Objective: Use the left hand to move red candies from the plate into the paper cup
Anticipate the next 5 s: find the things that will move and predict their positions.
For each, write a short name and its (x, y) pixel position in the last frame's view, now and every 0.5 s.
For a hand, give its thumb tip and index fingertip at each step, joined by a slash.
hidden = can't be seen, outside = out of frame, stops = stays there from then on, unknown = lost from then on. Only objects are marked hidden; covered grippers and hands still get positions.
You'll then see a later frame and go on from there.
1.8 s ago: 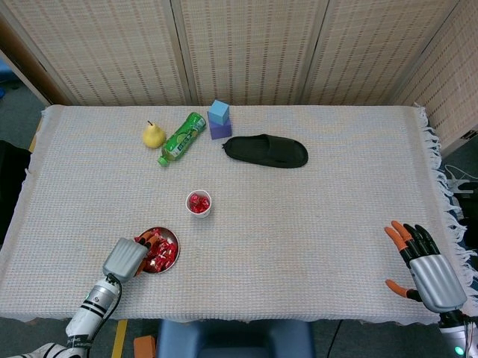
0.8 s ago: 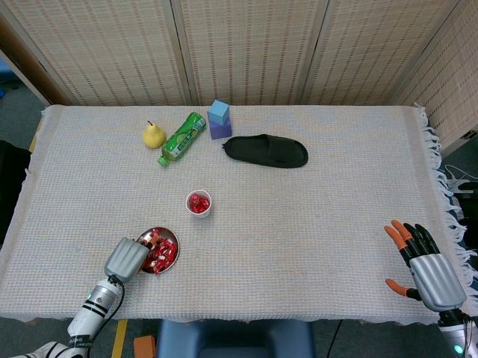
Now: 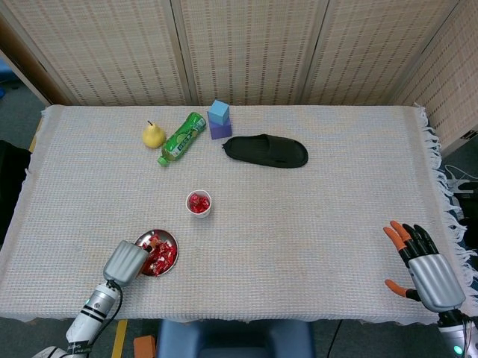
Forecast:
red wrapped candy: (149, 254) (146, 253) (187, 234) (207, 211) (203, 203) stops
left robot hand: (146, 260)/(156, 242) (146, 260)/(150, 246) (188, 238)/(192, 226) (209, 215)/(214, 204) (208, 207)/(215, 193) (203, 207)/(213, 187) (189, 222)/(203, 198) (154, 255)/(165, 229) (125, 274)/(132, 246) (121, 276)/(126, 251) (125, 274)/(130, 257)

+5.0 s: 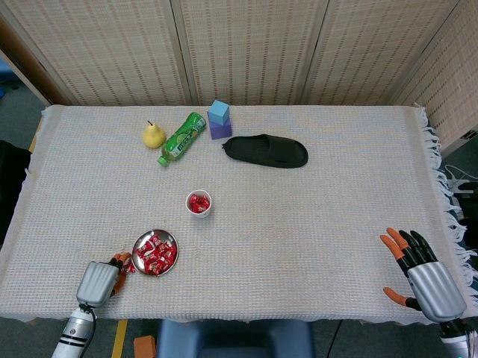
red wrapped candy: (127, 268) (127, 269) (126, 262) (166, 225) (194, 202) stops
left robot hand: (125, 274)/(130, 257) (125, 272)/(128, 263) (124, 268)/(126, 257) (163, 231)/(167, 218) (192, 208)/(199, 191) (193, 216)/(203, 194) (172, 250)/(184, 225) (151, 281)/(164, 258) (153, 280)/(164, 261) (157, 278)/(167, 260) (156, 277)/(166, 260)
right robot hand: (384, 289)/(381, 236) (384, 288)/(381, 236) (383, 287)/(379, 235) (386, 281)/(384, 229) (388, 277)/(388, 224) (388, 278)/(388, 225) (386, 282)/(386, 229) (384, 286)/(382, 233) stops

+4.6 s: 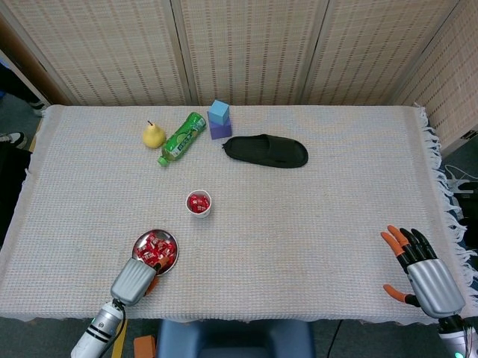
red wrapped candy: (156, 266) (156, 266) (155, 265) (154, 265) (153, 265) (154, 261) (170, 239) (193, 209) (200, 201) stops
left robot hand: (158, 277)/(167, 260) (155, 277)/(165, 261) (154, 274)/(163, 257) (152, 271)/(159, 256) (151, 271)/(157, 258) (153, 267)/(158, 253) (170, 245)/(174, 230) (191, 215)/(196, 200) (196, 206)/(204, 185) (173, 234)/(183, 212) (152, 258)/(162, 237)

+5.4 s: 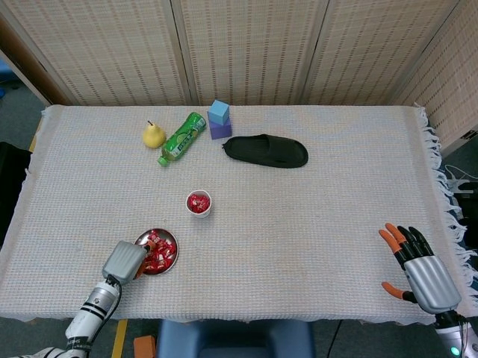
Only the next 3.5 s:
red wrapped candy: (147, 252) (149, 252) (149, 253) (149, 254) (149, 254) (162, 236) (188, 211) (201, 202)
left robot hand: (145, 263)/(155, 245) (148, 261)/(157, 243) (147, 260)/(156, 246) (146, 262)/(155, 248) (147, 261)/(154, 247) (160, 241)/(165, 228) (184, 216)/(190, 202) (196, 207)/(204, 189)

